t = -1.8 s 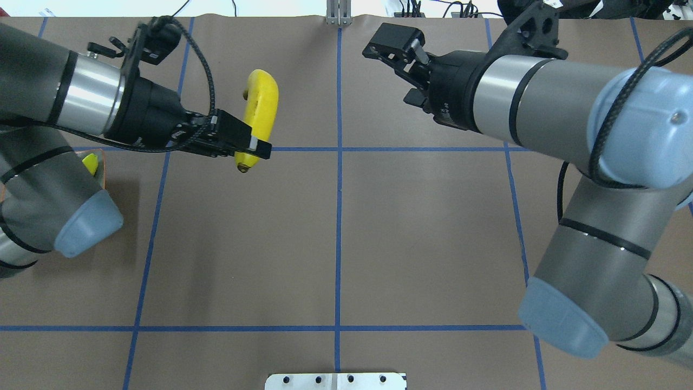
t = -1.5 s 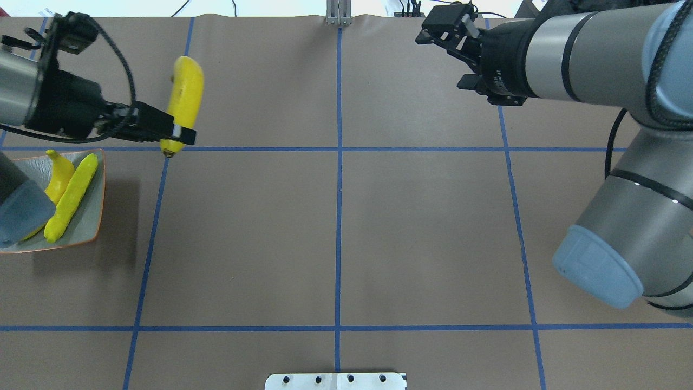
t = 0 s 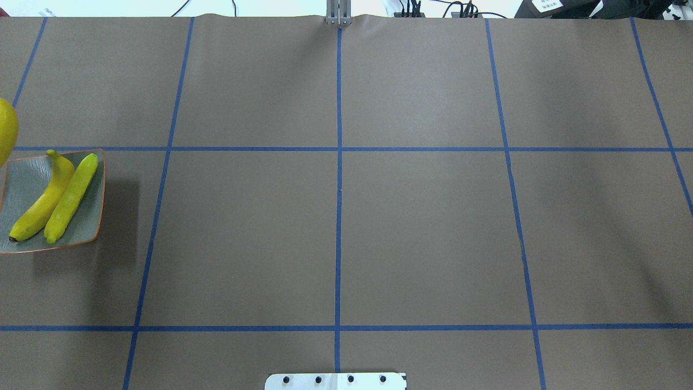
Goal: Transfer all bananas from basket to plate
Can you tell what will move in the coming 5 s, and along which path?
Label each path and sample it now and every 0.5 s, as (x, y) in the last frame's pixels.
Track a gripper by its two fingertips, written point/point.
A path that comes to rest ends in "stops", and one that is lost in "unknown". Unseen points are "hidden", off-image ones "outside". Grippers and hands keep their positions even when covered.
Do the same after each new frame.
curved yellow banana: (4, 130) (11, 164) (26, 173) stops
robot's left gripper: outside outside outside outside/(9, 200) outside/(17, 193) outside/(18, 192) outside/(19, 190) stops

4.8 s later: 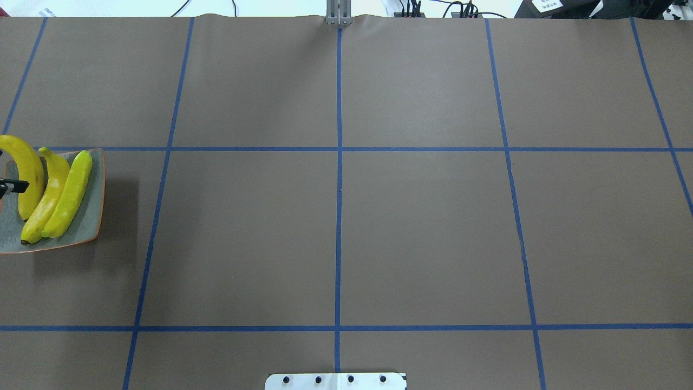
long yellow banana: hidden hidden hidden hidden hidden (688, 106) (639, 74) (505, 60) (414, 81) (379, 100) (354, 118)
robot's left gripper: outside/(22, 187) outside/(23, 187) outside/(22, 187) outside/(22, 188) (8, 149)/(33, 176) (84, 120)/(111, 139) (240, 141)/(267, 153) (297, 151)/(329, 155) (315, 144)/(350, 144) stops
robot's right gripper: outside outside outside outside outside outside (637, 56)/(649, 72) (502, 46)/(514, 65) (404, 67)/(418, 85) (351, 81)/(367, 100) (331, 104)/(347, 122)

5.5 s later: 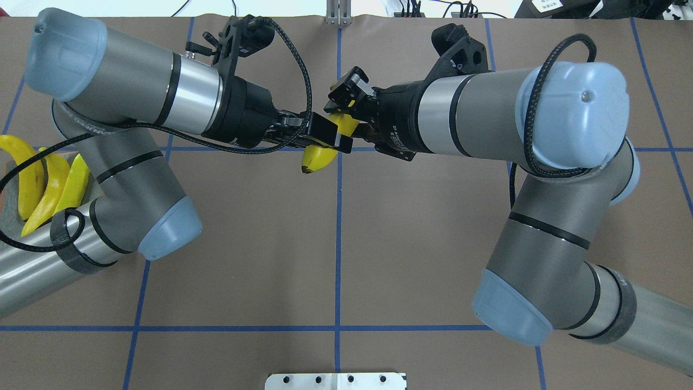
long yellow banana: (330, 135) (320, 121) (233, 111) (116, 113) (74, 138) (52, 158) (46, 173) (53, 199) stops
robot's left gripper: (332, 146)/(347, 146) (319, 145)/(333, 144) (228, 136)/(240, 137) (100, 136)/(108, 145) (55, 161)/(59, 175) (27, 170)/(27, 186) (16, 180)/(15, 196) (9, 175)/(5, 211) outside/(3, 170) outside outside
robot's right gripper: (328, 107)/(347, 129) (347, 68)/(387, 112) (448, 38)/(487, 79) (538, 71)/(581, 96) (636, 102)/(683, 112) outside outside outside outside outside outside

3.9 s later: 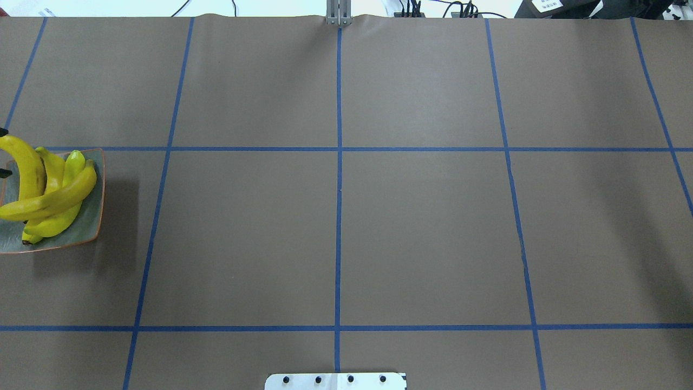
robot's left gripper: (3, 141)/(6, 180) outside outside outside outside outside outside stops

